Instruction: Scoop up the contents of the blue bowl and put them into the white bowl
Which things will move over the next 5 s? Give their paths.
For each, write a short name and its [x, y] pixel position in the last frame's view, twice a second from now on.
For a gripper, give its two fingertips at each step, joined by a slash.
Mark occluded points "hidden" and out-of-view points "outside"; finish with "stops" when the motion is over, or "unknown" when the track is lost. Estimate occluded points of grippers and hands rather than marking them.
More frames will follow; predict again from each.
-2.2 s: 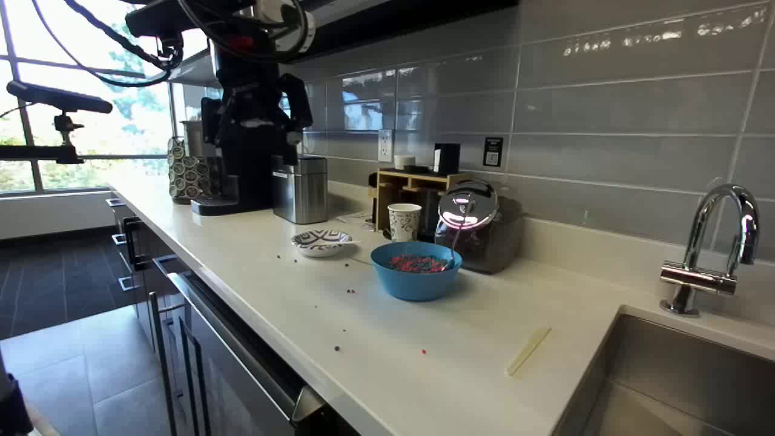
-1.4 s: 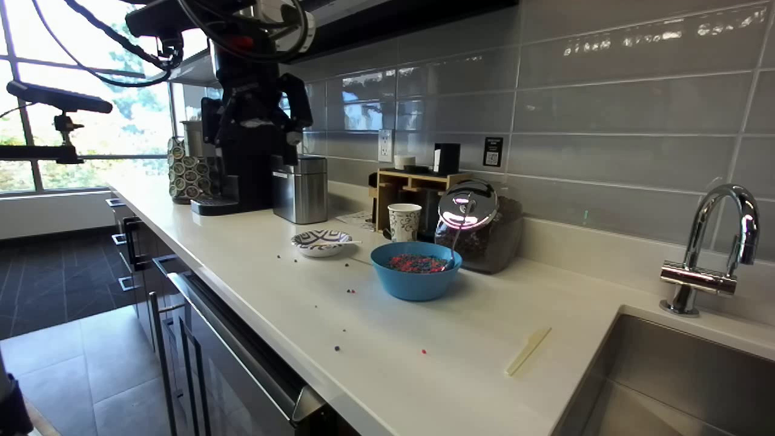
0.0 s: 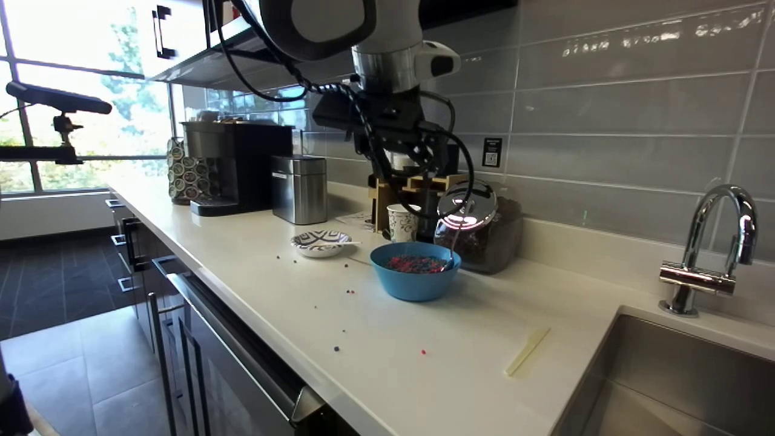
gripper: [427, 186]/[381, 176] [444, 219]/[402, 203] [448, 220]/[406, 203] [460, 225]/[419, 205] [472, 241]/[432, 220] [473, 251]/[438, 233] [469, 254]/[441, 240] [465, 253]/[444, 243] [460, 250]/[440, 240] [460, 242]/[440, 232] [461, 244]/[442, 234]

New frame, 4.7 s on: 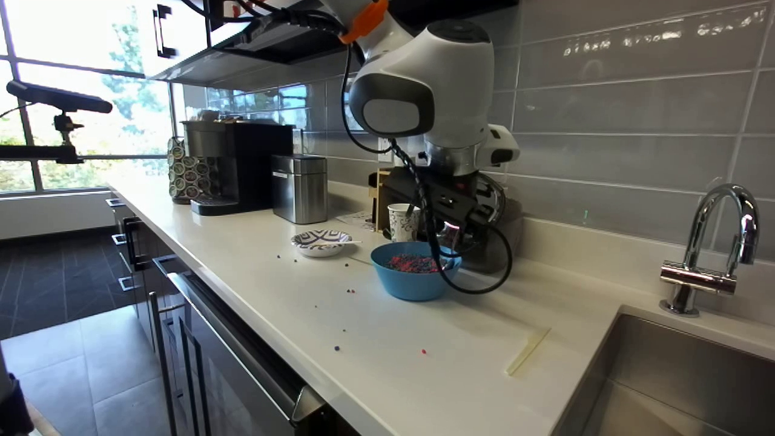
metal spoon: [455, 240] [455, 240] [455, 240] [455, 240] [455, 240] [455, 240] [454, 241] [453, 242] [453, 242] [449, 236] [445, 225]
gripper: [461, 241]/[441, 230] [460, 247]/[443, 238] [464, 247]/[450, 240] [460, 250]/[447, 244] [456, 250]/[445, 245] [456, 247]/[446, 243] [459, 246]/[448, 241] [454, 244]/[454, 244] [454, 244]/[454, 244] [452, 238]/[451, 238] [445, 228]/[445, 228]

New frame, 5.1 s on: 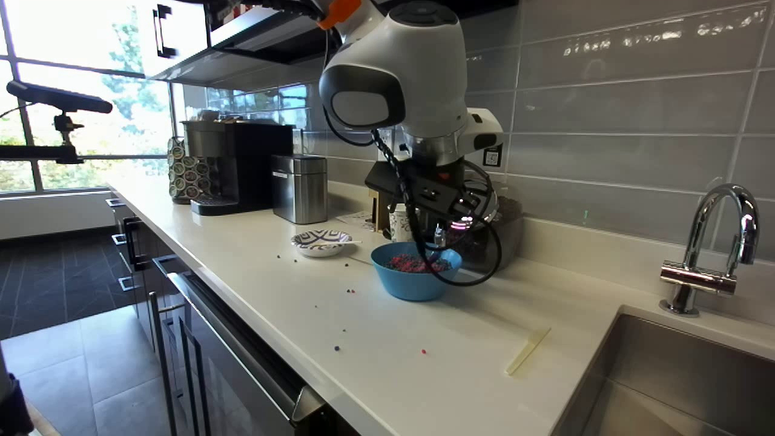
metal spoon: [444, 224] [447, 217] [450, 226] [448, 238] [441, 246] [435, 247] [438, 244] [443, 245] [448, 250] [443, 251] [440, 252]
gripper: [445, 226]/[445, 226] [449, 211]/[449, 211] [453, 219]/[453, 219] [449, 234]/[449, 234] [443, 243]/[442, 243] [437, 249]/[437, 249] [444, 244]/[444, 244] [455, 239]/[455, 239] [458, 249]/[458, 248] stops

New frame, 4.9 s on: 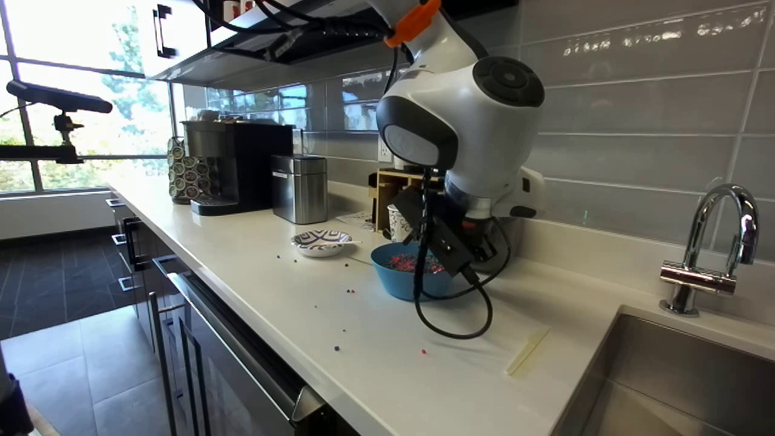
metal spoon: [440, 252] [440, 252] [441, 249] [439, 249] [436, 250] [432, 252] [436, 252] [439, 250] [442, 246] [442, 240] [440, 232]
gripper: [456, 254]/[456, 253] [457, 255]/[457, 255] [456, 253]/[456, 252] [452, 248]/[452, 248] [448, 250]/[448, 249] [441, 254]/[441, 254] [444, 255]/[444, 255] [449, 250]/[449, 249] [449, 242]/[448, 242] [448, 236]/[448, 235] [445, 228]/[445, 227]

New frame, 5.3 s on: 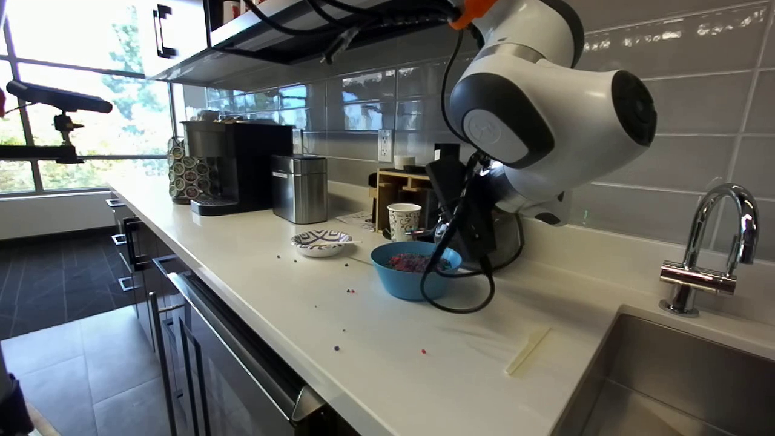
metal spoon: [438, 226] [418, 197] [389, 179] [361, 180] [349, 181] [342, 183] [339, 187] [334, 197] [331, 208] [330, 218] [329, 225]
gripper: [444, 220]/[444, 220] [427, 193]/[427, 193] [401, 177]/[400, 176] [382, 174]/[382, 174] [372, 174]/[372, 173] [374, 174]/[374, 174] [364, 178]/[364, 178] [358, 187]/[358, 187] [355, 195]/[355, 195] [354, 207]/[354, 207] [350, 217]/[350, 216]

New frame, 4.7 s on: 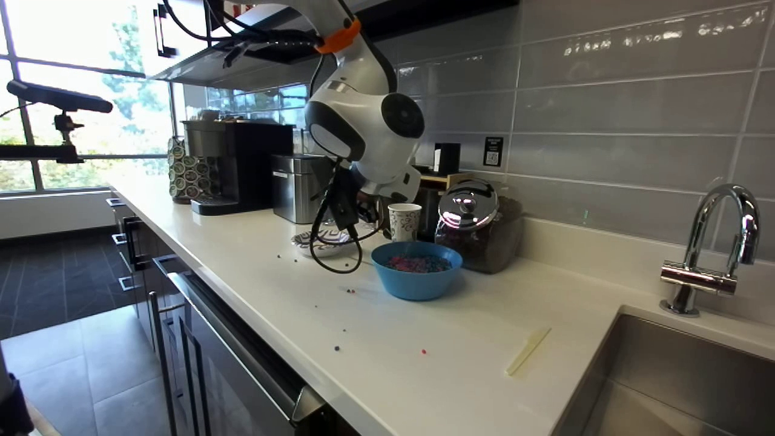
metal spoon: [329, 222] [328, 227] [326, 228] [325, 228] [325, 228] [326, 229] [329, 226] [332, 213] [335, 205] stops
gripper: [352, 211]/[352, 211] [349, 219]/[348, 219] [343, 221]/[343, 220] [340, 219]/[340, 219] [343, 218]/[342, 217] [343, 218]/[343, 217] [340, 212]/[340, 212] [348, 192]/[348, 191] [351, 185]/[350, 184] [352, 182]/[352, 181] [362, 181]/[362, 181]

